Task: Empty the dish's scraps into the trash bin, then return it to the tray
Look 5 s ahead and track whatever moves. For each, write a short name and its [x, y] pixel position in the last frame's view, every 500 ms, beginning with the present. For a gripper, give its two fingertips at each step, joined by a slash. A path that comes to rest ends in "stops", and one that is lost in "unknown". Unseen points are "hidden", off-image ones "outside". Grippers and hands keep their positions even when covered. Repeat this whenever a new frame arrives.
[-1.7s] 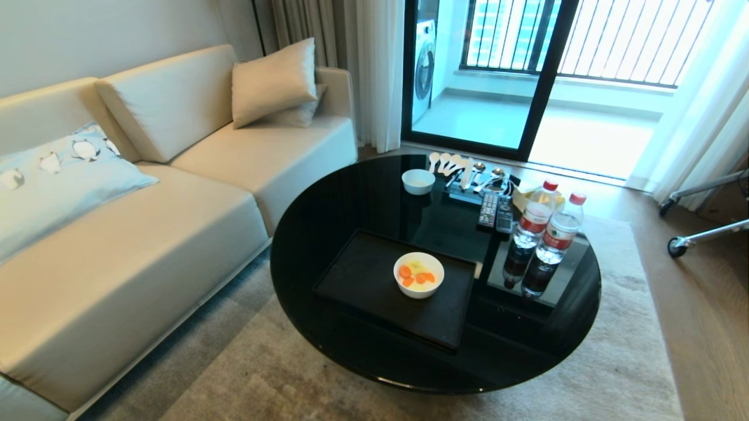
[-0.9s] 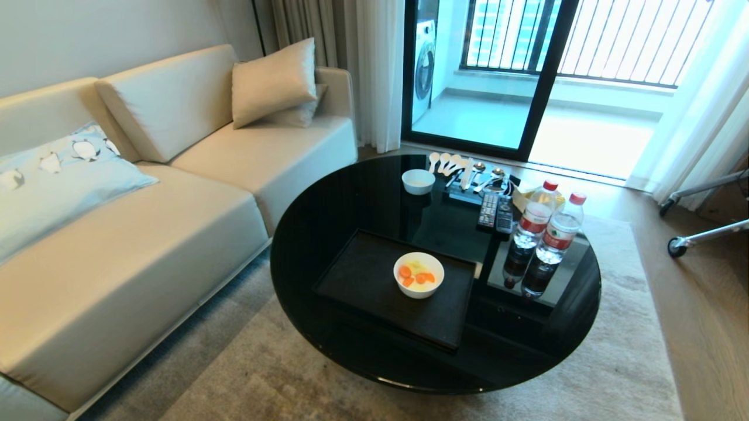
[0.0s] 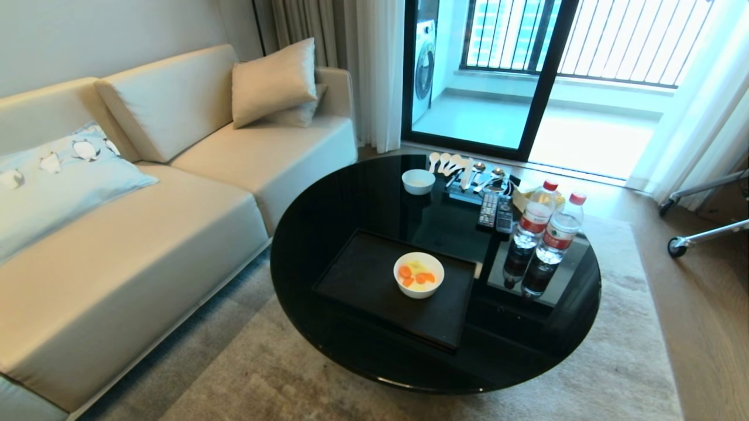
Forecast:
white bowl with food scraps: [418, 275] [432, 275] [456, 275] [479, 275] [480, 279] [488, 301] stops
robot's right gripper: outside outside outside outside outside outside outside outside outside [670, 220]/[671, 219] [589, 250]/[590, 250]

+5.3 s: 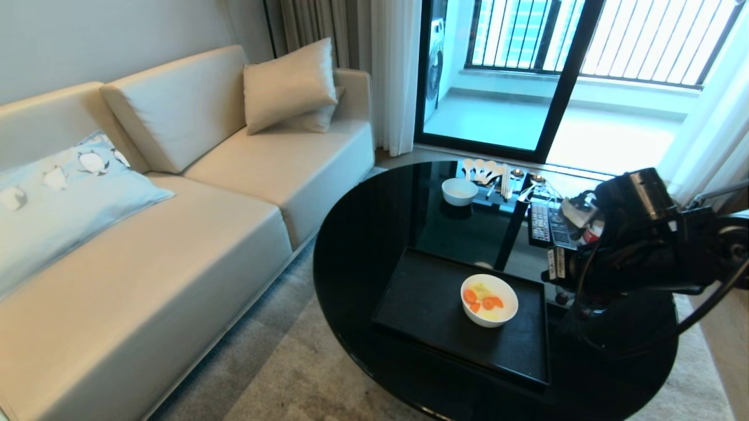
robot's right gripper: [547, 276]/[548, 277] [511, 291]/[521, 292] [484, 281]/[520, 284] [483, 273]/[525, 278] [502, 278]/[548, 285] [507, 286]/[554, 293] [506, 293]/[553, 300] [503, 298]/[551, 304] [500, 301]/[545, 306] [513, 305]/[526, 306] [515, 308]/[517, 308]

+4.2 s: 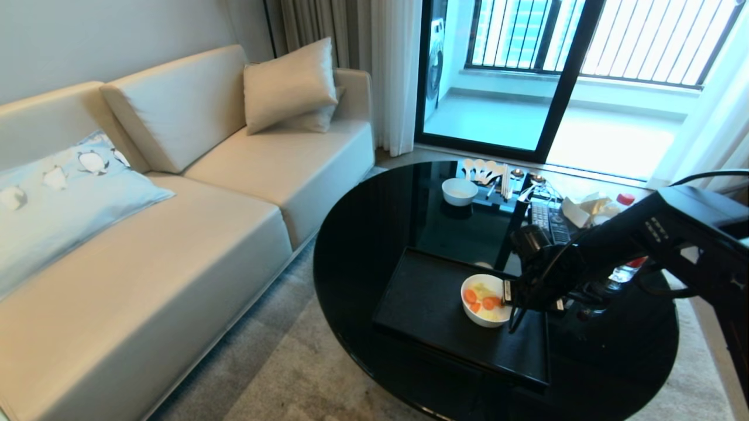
white bowl with food scraps: [488, 301] [492, 301] [496, 301] [501, 300] [526, 298] [579, 332] [637, 372] [660, 390] [671, 400] [681, 410] [678, 410]
robot's right gripper: [506, 302]/[538, 306] [516, 307]/[518, 307] [518, 310]/[520, 310] [528, 304]/[529, 304] [554, 308]/[556, 309] [602, 330]/[604, 331] [685, 395]/[689, 397] outside outside outside outside

